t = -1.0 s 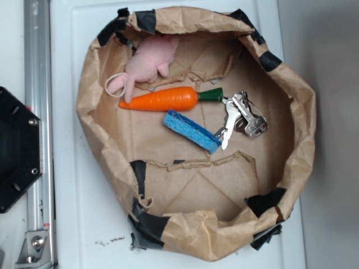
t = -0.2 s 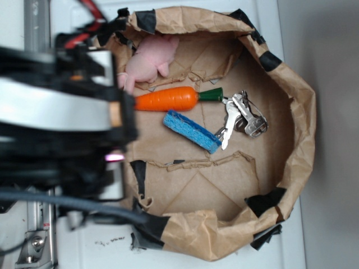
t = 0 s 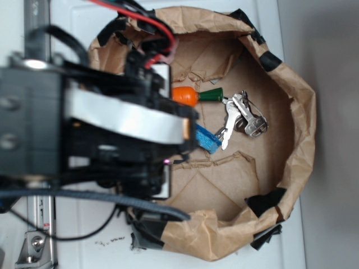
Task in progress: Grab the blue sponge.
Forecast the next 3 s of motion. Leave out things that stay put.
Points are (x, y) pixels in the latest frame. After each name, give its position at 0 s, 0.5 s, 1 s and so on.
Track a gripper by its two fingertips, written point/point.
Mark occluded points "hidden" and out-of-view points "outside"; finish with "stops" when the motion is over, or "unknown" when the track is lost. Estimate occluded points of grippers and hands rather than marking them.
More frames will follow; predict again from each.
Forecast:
blue sponge: (192, 132) (192, 132) hidden hidden (190, 133) (188, 128) (185, 120)
orange toy carrot: (171, 99) (171, 99) (171, 99) (173, 103) (174, 107) (176, 114) (179, 124)
black robot gripper: (163, 76)/(163, 188) (196, 90)/(179, 158) (199, 111)/(178, 171) (198, 114)/(183, 160) (197, 118)/(187, 150) (194, 114)/(188, 141) (191, 107)/(187, 133)

